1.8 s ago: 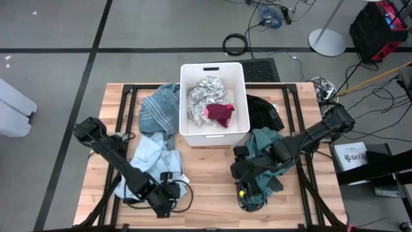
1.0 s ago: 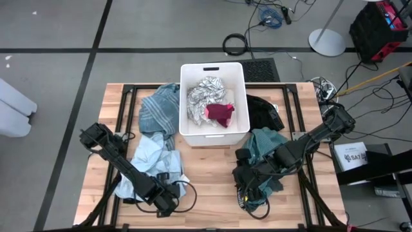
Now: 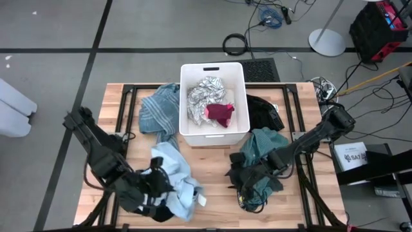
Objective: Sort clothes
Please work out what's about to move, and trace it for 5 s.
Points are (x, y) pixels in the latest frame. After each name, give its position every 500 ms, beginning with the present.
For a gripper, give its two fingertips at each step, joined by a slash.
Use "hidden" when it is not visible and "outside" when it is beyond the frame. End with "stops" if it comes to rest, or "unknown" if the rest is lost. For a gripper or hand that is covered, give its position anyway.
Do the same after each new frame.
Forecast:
light blue shirt: (169, 182) (170, 182) (170, 182) (170, 182) (173, 181) (183, 165) (189, 154) (193, 144) (198, 137) (205, 137) (212, 138)
robot's left gripper: (175, 189)/(175, 189) (174, 182)/(174, 182) (174, 183)/(174, 183) (174, 183)/(174, 183) (172, 185)/(172, 185) (177, 163)/(177, 163) (163, 120)/(163, 120) (139, 96)/(139, 96) (149, 120)/(149, 120) (166, 156)/(168, 169) (187, 195)/(188, 208)
robot's right gripper: (227, 187)/(224, 176) (217, 182)/(215, 172) (207, 185)/(205, 175) (198, 184)/(198, 183) (206, 167)/(206, 167) (218, 133)/(218, 133) (233, 85)/(233, 85) (224, 80)/(224, 80) (236, 95)/(236, 95) (239, 94)/(239, 94) (236, 90)/(236, 90)

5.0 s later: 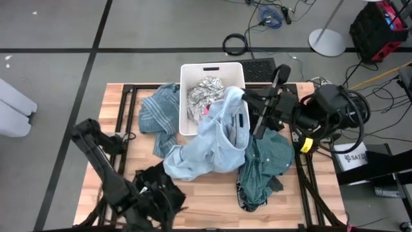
light blue shirt: (212, 138) (211, 139) (210, 140) (210, 141) (203, 153) (191, 180) (185, 172) (184, 171) (183, 172) (182, 173) (185, 172)
robot's left gripper: (187, 195)/(188, 208) (212, 167)/(219, 178) (211, 150)/(220, 159) (216, 153)/(217, 154) (201, 164)/(201, 164) (176, 163)/(176, 163) (163, 146)/(163, 146) (163, 146)/(163, 147) (163, 147)/(163, 147) (164, 148)/(164, 149) (160, 157)/(160, 157)
robot's right gripper: (236, 90)/(236, 90) (230, 93)/(230, 93) (229, 95)/(229, 95) (229, 95)/(229, 95) (226, 106)/(227, 105) (243, 152)/(240, 143) (233, 166)/(230, 157) (210, 159)/(210, 151) (201, 160)/(200, 152) (188, 160)/(188, 159) (208, 138)/(208, 138)

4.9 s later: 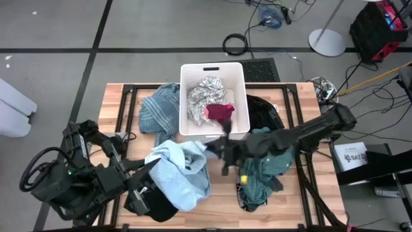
light blue shirt: (181, 173) (201, 165) (209, 149) (209, 127) (210, 135) (210, 163) (211, 190) (210, 187) stops
robot's left gripper: (160, 156)/(160, 156) (157, 161)/(157, 162) (163, 129)/(163, 129) (159, 78)/(159, 78) (173, 152)/(173, 152) (164, 215)/(164, 215) (181, 188)/(181, 188) (185, 159)/(185, 159) (181, 174)/(181, 174) (189, 199)/(189, 199) (187, 193)/(187, 197)
robot's right gripper: (201, 144)/(201, 144) (244, 129)/(244, 129) (267, 100)/(267, 100) (252, 46)/(252, 46) (257, 126)/(257, 126) (259, 209)/(259, 209) (243, 171)/(243, 171) (231, 168)/(231, 168) (231, 185)/(231, 185) (234, 194)/(234, 194) (235, 198)/(234, 195)

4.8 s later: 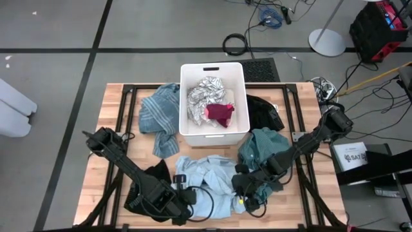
robot's left gripper: (189, 198)/(189, 199) (181, 188)/(181, 195) (186, 187)/(186, 195) (190, 180)/(191, 188) (192, 175)/(193, 183) (192, 175)/(193, 183) (193, 173)/(195, 181) (195, 170)/(196, 178) (195, 171)/(197, 179) (192, 172)/(193, 180) (175, 153)/(177, 161)
robot's right gripper: (235, 196)/(235, 196) (235, 200)/(233, 194) (234, 200)/(231, 193) (233, 201)/(230, 194) (233, 202)/(230, 194) (234, 203)/(231, 196) (233, 203)/(230, 195) (233, 202)/(230, 195) (233, 202)/(230, 195) (228, 201)/(225, 194) (227, 197)/(224, 190)

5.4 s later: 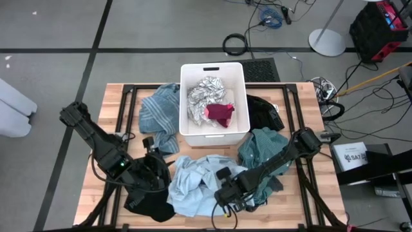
light blue shirt: (207, 186) (205, 186) (196, 185) (197, 185) (198, 185) (198, 185) (204, 180) (209, 174) (210, 174) (211, 174) (215, 166)
robot's left gripper: (173, 153)/(175, 161) (171, 158)/(172, 165) (168, 161)/(170, 169) (168, 160)/(170, 168) (169, 159)/(171, 167) (170, 160)/(172, 168) stops
robot's right gripper: (225, 192)/(225, 191) (211, 186)/(211, 186) (186, 184)/(186, 184) (190, 192)/(187, 186) (183, 195)/(183, 184) (182, 195)/(185, 185) (198, 187)/(202, 178) (204, 184)/(206, 177) (204, 181)/(205, 180) (205, 178)/(205, 176) (217, 163)/(217, 161)

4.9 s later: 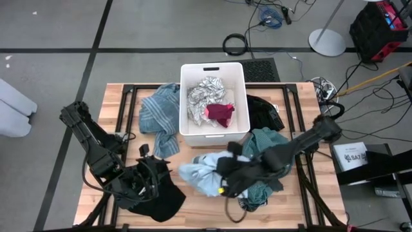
light blue shirt: (214, 173) (217, 138) (219, 103) (219, 76) (210, 81) (215, 98) (214, 106) (214, 110) stops
robot's left gripper: (171, 163)/(172, 170) (171, 163)/(173, 171) (175, 162)/(178, 169) (180, 155)/(182, 162) (183, 152)/(185, 159) (183, 154)/(185, 161) (183, 153)/(185, 160) (183, 153)/(185, 160) (183, 153)/(185, 160) (181, 155)/(183, 162) (164, 140)/(169, 144)
robot's right gripper: (214, 168)/(214, 166) (230, 137)/(231, 135) (254, 77)/(255, 75) (226, 44)/(227, 42) (210, 54)/(211, 53) (206, 82)/(207, 81) (209, 106)/(210, 105) (209, 119)/(209, 114) (208, 111)/(208, 103) (228, 146)/(227, 137) (248, 178)/(248, 168)

